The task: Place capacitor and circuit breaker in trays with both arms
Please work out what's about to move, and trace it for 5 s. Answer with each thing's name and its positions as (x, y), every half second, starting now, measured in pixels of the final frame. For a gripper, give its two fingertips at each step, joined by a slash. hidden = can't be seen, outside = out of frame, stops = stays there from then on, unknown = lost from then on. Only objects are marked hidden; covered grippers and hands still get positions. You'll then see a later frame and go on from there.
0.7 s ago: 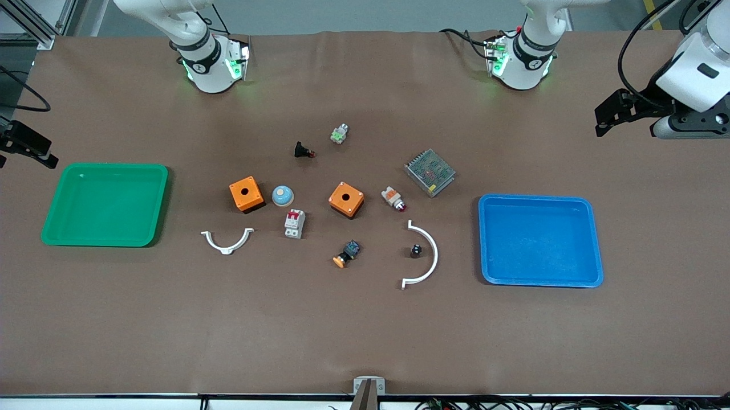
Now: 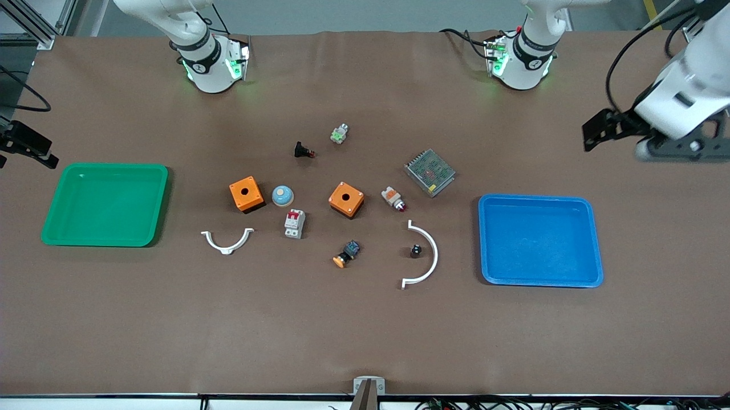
small black capacitor: (416, 251) hidden hidden hidden hidden hidden hidden hidden hidden (549, 246) (549, 246)
white and red circuit breaker: (294, 223) (294, 223) (294, 223) (294, 223) (294, 223) (294, 223) (294, 223) (294, 223) (261, 219) (160, 206) (87, 200)
robot's left gripper: (585, 149)/(633, 151) (481, 220)/(520, 219) (424, 248)/(457, 244) (404, 254)/(429, 249) (406, 254)/(425, 250) (408, 253)/(421, 250) (423, 265)/(435, 263) (509, 265)/(521, 263) (541, 252)/(553, 251) (540, 251)/(563, 249) (590, 238)/(631, 234)
robot's right gripper: (6, 164)/(55, 165) (11, 167)/(59, 167) (77, 190)/(123, 185) (201, 205)/(241, 200) (245, 224)/(278, 221) (268, 219)/(300, 221) (277, 223)/(307, 225) (287, 222)/(300, 223) (268, 216)/(282, 218) (137, 203)/(152, 205) (71, 198)/(85, 199)

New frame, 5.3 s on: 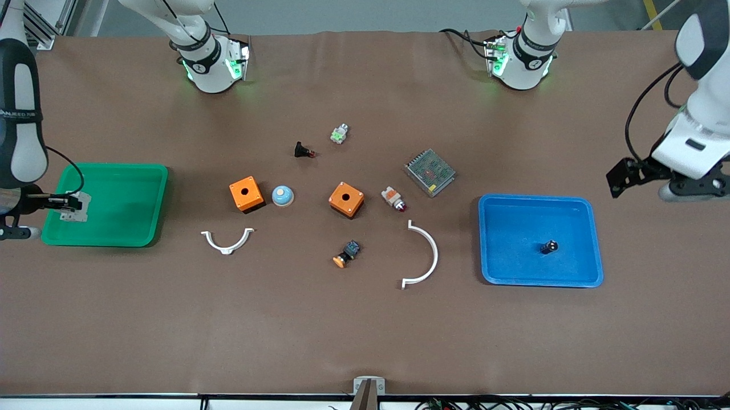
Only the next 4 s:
white and red circuit breaker: (75, 206) (96, 206) (103, 208) stops
robot's left gripper: (614, 196)/(663, 194) (616, 146)/(666, 146) (616, 137)/(665, 136) (609, 136)/(657, 137) (606, 134)/(654, 135) (600, 132)/(649, 134) (599, 130)/(648, 132) (599, 134)/(647, 136) (604, 135)/(654, 136)
robot's right gripper: (64, 205)/(78, 205) (86, 206)/(99, 206) (93, 207)/(106, 207) (88, 208)/(109, 209) (81, 199)/(113, 200) (71, 171)/(107, 174) (27, 148)/(71, 152) (3, 150)/(49, 156) (8, 153)/(55, 159)

